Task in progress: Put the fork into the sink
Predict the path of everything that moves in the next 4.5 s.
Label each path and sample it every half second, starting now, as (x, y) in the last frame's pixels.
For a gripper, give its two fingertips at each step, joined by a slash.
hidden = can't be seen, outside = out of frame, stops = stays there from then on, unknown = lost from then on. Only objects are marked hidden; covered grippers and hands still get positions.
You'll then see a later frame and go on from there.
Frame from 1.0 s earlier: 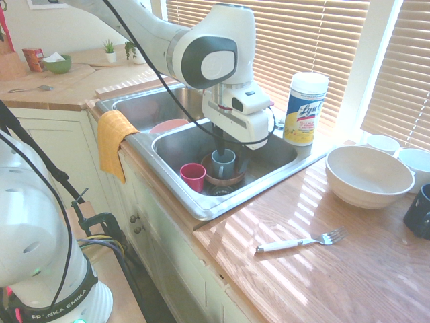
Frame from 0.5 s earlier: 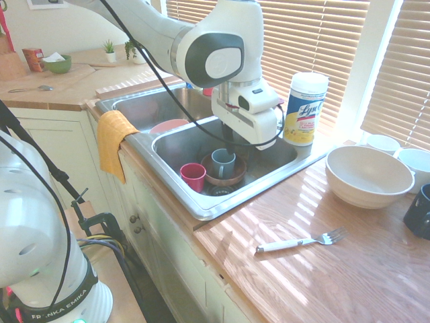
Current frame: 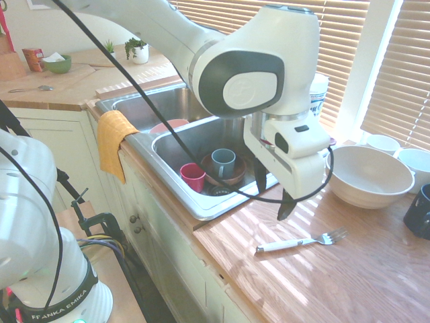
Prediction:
white-handled fork: (302, 242) (302, 242) (302, 242) (302, 240) (302, 238) (281, 170) (260, 116) (244, 152) (233, 174) (228, 184)
gripper: (283, 212)/(263, 187) (291, 251)/(273, 222) (292, 255)/(273, 225) (288, 250)/(276, 231) (286, 244)/(281, 236) (307, 194)/(307, 193) (253, 119)/(252, 119) (238, 157)/(238, 157) (229, 177)/(228, 177) (223, 187)/(222, 187)

